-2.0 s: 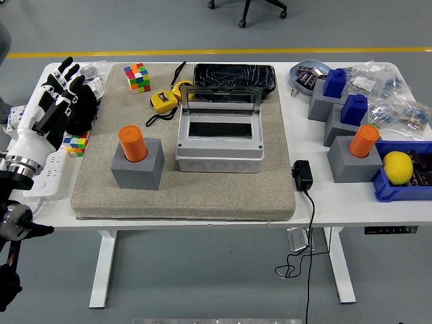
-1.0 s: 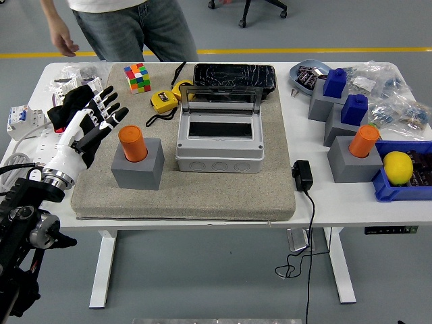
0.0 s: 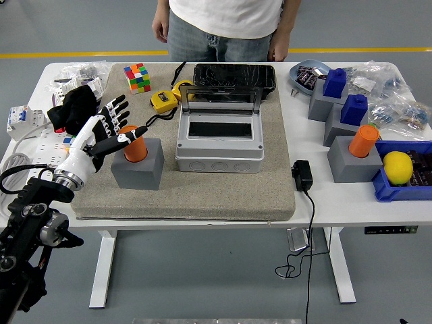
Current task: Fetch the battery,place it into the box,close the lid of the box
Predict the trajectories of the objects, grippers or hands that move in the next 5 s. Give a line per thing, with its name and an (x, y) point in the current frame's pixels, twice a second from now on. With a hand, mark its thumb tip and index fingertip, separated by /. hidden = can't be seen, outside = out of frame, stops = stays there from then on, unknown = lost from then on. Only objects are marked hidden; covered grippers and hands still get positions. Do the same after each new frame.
orange cylindrical battery: (133, 144) (133, 144) (133, 144) (133, 144) (134, 144) (134, 144) (135, 144) (134, 145) (132, 146) (134, 147) (143, 136)
left robot hand: (146, 128)/(124, 97) (150, 126)/(129, 95) (157, 135)/(136, 101) (161, 138)/(142, 105) (160, 140)/(148, 116) (155, 136)/(146, 121) (156, 136)/(147, 125) (157, 136)/(146, 132) (161, 138)/(145, 135) (165, 132)/(147, 128) (182, 126)/(158, 119)
right robot hand: (397, 323)/(401, 319) (396, 323)/(400, 318) (396, 323)/(400, 316) (398, 323)/(402, 315) (398, 323)/(403, 315) (399, 323)/(403, 315) (400, 323)/(404, 314) stops

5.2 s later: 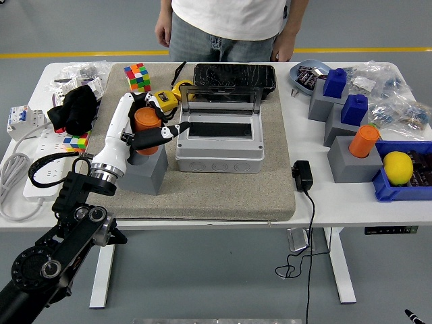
orange cylindrical battery: (147, 131) (182, 134) (221, 157) (233, 154) (234, 134) (210, 113) (203, 110) (206, 115) (208, 117) (206, 116) (206, 120)
left robot hand: (189, 124)/(163, 115) (233, 137)/(202, 119) (270, 170)/(243, 138) (279, 172)/(257, 134) (276, 149)/(256, 114) (247, 123)/(229, 95) (239, 119)/(223, 94) (245, 124)/(227, 99) (251, 123)/(230, 100) (252, 117)/(229, 98) (249, 121)/(229, 102)
right robot hand: (402, 323)/(406, 310) (402, 323)/(406, 310) (402, 323)/(406, 309) (402, 323)/(406, 308) (403, 323)/(407, 307) (401, 323)/(405, 304) (401, 323)/(405, 302) (400, 323)/(404, 302) (398, 323)/(402, 302) stops
human hand on the left: (169, 42)/(167, 47) (169, 39)/(168, 45) (170, 36)/(169, 42) stops
human hand on the right: (273, 59)/(277, 63) (265, 55)/(269, 59) (248, 100)/(268, 118) (241, 98)/(253, 105) (218, 89)/(213, 101) (219, 90)/(221, 103) (218, 90)/(222, 104) (214, 90)/(220, 105) stops

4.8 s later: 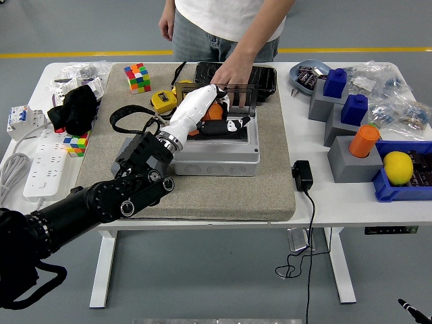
orange cylindrical battery: (205, 119) (206, 120) (209, 118) (214, 123) (211, 123) (205, 121) (208, 128) (202, 135) (192, 135) (192, 135) (196, 136)
left robot hand: (249, 119)/(228, 101) (250, 122)/(230, 102) (254, 119)/(233, 99) (259, 123)/(237, 102) (256, 124)/(235, 104) (249, 119)/(228, 102) (252, 127)/(232, 106) (273, 152)/(258, 125) (261, 130)/(269, 117) (156, 68)/(172, 65) (82, 77)/(67, 63)
right robot hand: (395, 323)/(399, 300) (396, 323)/(401, 300) (398, 323)/(402, 300) (399, 323)/(403, 300) (397, 323)/(401, 299) (393, 323)/(397, 296) (393, 323)/(397, 295) (394, 323)/(398, 296) (397, 323)/(401, 302) (400, 323)/(404, 308) (402, 323)/(406, 309)
human hand on the left: (171, 35)/(170, 40) (171, 35)/(170, 40) (171, 35)/(170, 40) (171, 35)/(170, 41) (170, 36)/(169, 42) (170, 36)/(169, 41) (170, 36)/(169, 41) (170, 36)/(169, 41) (170, 36)/(169, 42) (171, 33)/(170, 37) (175, 25)/(173, 30)
human hand on the right: (212, 90)/(219, 105) (212, 90)/(219, 105) (212, 91)/(217, 106) (210, 91)/(209, 107) (210, 92)/(208, 108) (210, 92)/(208, 108) (210, 92)/(207, 108) (210, 93)/(205, 108) (210, 93)/(205, 109) (224, 99)/(217, 110) (225, 116)/(218, 124)

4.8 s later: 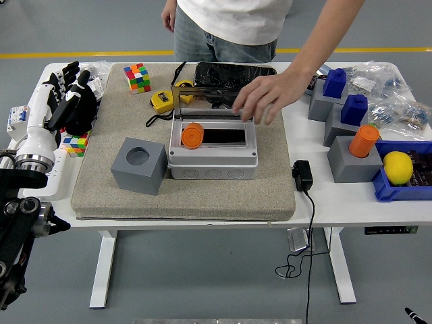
orange cylindrical battery: (192, 135) (201, 136) (208, 139) (213, 142) stops
transparent hinged box lid: (213, 103) (213, 103) (213, 104) (213, 104) (213, 103) (213, 103) (213, 103) (213, 103) (213, 109) (214, 131) (214, 131)
left robot hand: (87, 72)/(77, 63) (76, 84)/(51, 62) (83, 83)/(61, 61) (90, 82)/(69, 60) (93, 81)/(71, 58) (130, 81)/(109, 54) (192, 85)/(173, 53) (211, 100)/(194, 69) (216, 129)/(201, 97) (228, 167)/(219, 130) (224, 135)/(222, 101)
right robot hand: (402, 323)/(406, 309) (402, 323)/(406, 308) (400, 323)/(404, 309) (399, 323)/(404, 309) (402, 323)/(406, 307) (403, 323)/(407, 303) (404, 323)/(408, 298) (405, 323)/(409, 299) (405, 323)/(409, 301) stops
human hand on the left: (173, 28)/(171, 32) (178, 22)/(177, 26) (172, 27)/(171, 32) (162, 29)/(162, 34) (138, 20)/(138, 25) (115, 18)/(117, 24) (106, 12)/(105, 17) (119, 8)/(117, 13) (124, 14)/(125, 19) (118, 10)/(119, 16) (98, 3)/(97, 9)
human hand on the right: (244, 108)/(234, 112) (195, 128)/(194, 143) (204, 105)/(202, 116) (209, 86)/(206, 95) (195, 89)/(199, 100) (189, 93)/(198, 99) (185, 88)/(195, 96) (190, 96)/(200, 110) (191, 97)/(200, 110) (187, 95)/(200, 107) (177, 71)/(187, 74)

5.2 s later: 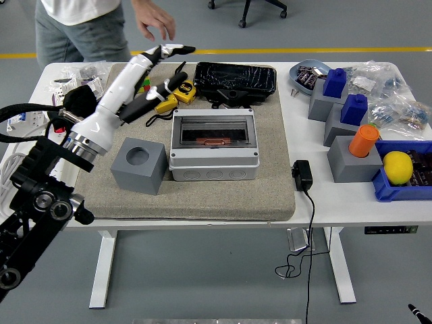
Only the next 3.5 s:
left robot hand: (186, 75)/(194, 49) outside (26, 68)/(0, 57) (35, 79)/(18, 65) (40, 77)/(25, 64) (39, 75)/(26, 63) (34, 73)/(21, 62) (28, 69)/(17, 58)

